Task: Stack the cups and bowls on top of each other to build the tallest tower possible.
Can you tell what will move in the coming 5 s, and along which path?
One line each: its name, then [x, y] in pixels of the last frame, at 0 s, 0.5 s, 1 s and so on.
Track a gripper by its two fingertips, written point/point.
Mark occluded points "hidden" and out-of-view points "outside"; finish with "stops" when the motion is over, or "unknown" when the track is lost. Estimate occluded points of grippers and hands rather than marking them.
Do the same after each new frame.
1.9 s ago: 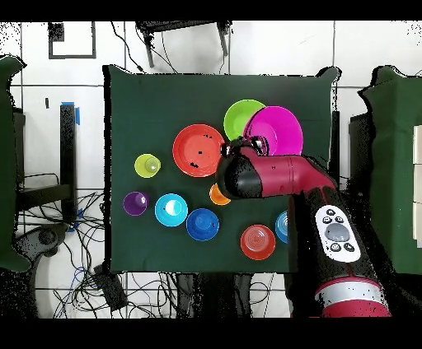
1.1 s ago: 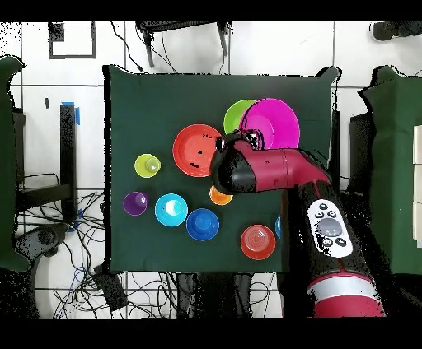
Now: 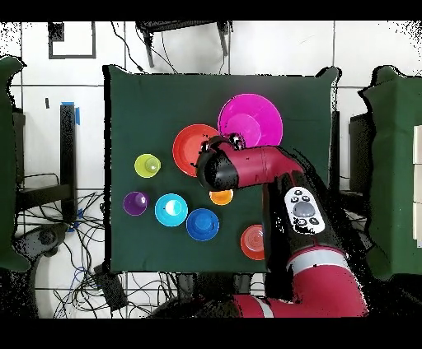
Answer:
gripper: [224, 136]/[224, 136] [223, 135]/[223, 135] [224, 135]/[224, 135] [224, 135]/[224, 135] [220, 133]/[226, 131] [215, 138]/[227, 134] [215, 139]/[227, 135] [222, 135]/[235, 133] [243, 130]/[257, 129] [245, 124]/[261, 123] [237, 129]/[252, 127]

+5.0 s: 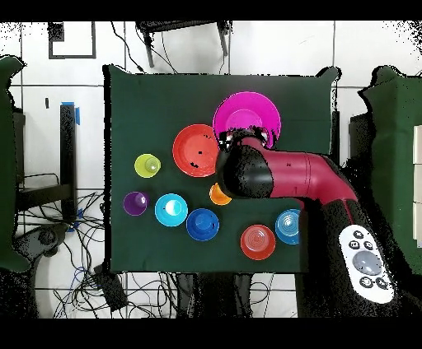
gripper: [237, 129]/[252, 127] [233, 136]/[248, 135] [227, 137]/[242, 135] [224, 139]/[239, 137] [222, 140]/[236, 139] [218, 142]/[232, 140] [223, 145]/[237, 143] [223, 146]/[238, 143] [224, 154]/[238, 153] [226, 167]/[239, 165] [226, 169]/[238, 167]

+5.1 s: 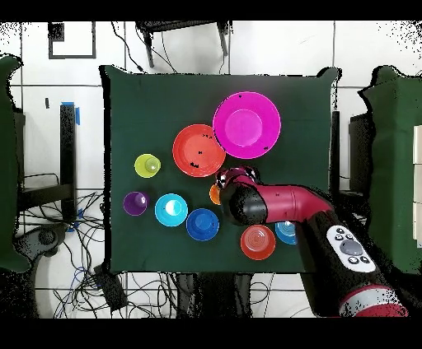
gripper: [227, 169]/[240, 167] [253, 172]/[267, 171] [275, 181]/[289, 180] [269, 188]/[282, 186] [263, 193]/[275, 191] [264, 194]/[277, 192] [267, 199]/[279, 196] [274, 198]/[286, 195] [287, 195]/[300, 193] [289, 192]/[302, 191] [286, 188]/[300, 186]

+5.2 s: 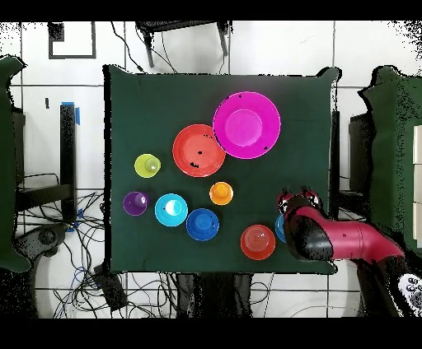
gripper: [287, 188]/[300, 187] [291, 194]/[304, 193] [293, 205]/[306, 203] [286, 207]/[298, 205] [271, 207]/[283, 205] [272, 208]/[284, 205] [294, 212]/[307, 211] [294, 208]/[307, 207] [280, 206]/[293, 204] [283, 208]/[296, 206] [285, 208]/[298, 206]

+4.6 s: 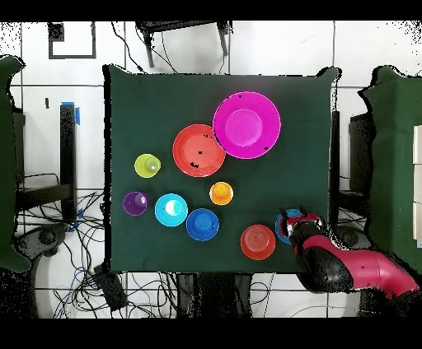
gripper: [284, 208]/[296, 206] [285, 208]/[297, 206] [285, 207]/[297, 205] [285, 209]/[297, 206] [290, 207]/[303, 204] [288, 204]/[301, 200] [283, 199]/[295, 194] [278, 206]/[289, 202] [283, 213]/[295, 209] [285, 219]/[297, 215] [296, 222]/[308, 219]

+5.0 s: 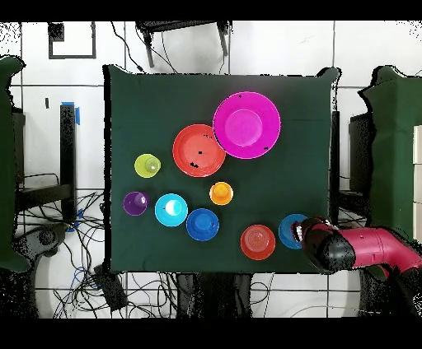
small blue bowl: [296, 231] [296, 231] [294, 226] [290, 222] [291, 224] [296, 239] stops
gripper: [296, 222]/[308, 219] [293, 222]/[305, 219] [284, 218]/[296, 213] [279, 210]/[290, 206] [277, 208]/[288, 204] [283, 204]/[294, 200] [291, 207]/[303, 204] [302, 216]/[315, 214] [299, 222]/[312, 219] [292, 223]/[304, 220] [291, 222]/[303, 219]

